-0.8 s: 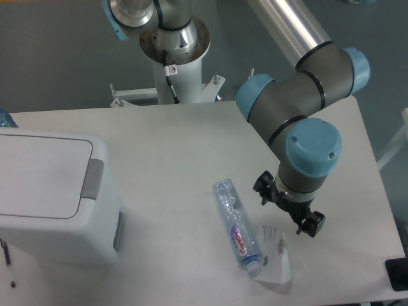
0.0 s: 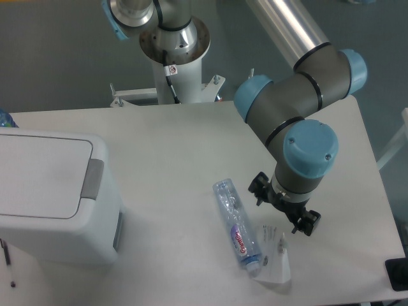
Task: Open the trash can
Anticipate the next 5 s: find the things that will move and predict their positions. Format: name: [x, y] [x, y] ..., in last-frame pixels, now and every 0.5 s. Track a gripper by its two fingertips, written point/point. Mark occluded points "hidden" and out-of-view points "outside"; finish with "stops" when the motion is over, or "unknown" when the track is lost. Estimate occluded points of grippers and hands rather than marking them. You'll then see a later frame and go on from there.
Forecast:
gripper: [296, 232]/[263, 206] [272, 241]/[232, 224] [256, 244]/[215, 232] [219, 227]/[175, 215] [171, 203]/[125, 186] [156, 202]/[109, 187] [144, 200]/[97, 185] [140, 201]/[93, 188] stops

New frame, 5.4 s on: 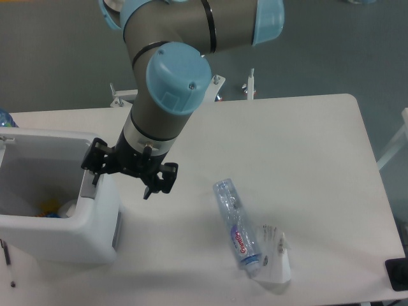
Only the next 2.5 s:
gripper: [141, 199]/[93, 185] [170, 200]/[122, 186] [246, 208]/[203, 192] [303, 220]/[262, 200] [315, 216]/[278, 192] unknown

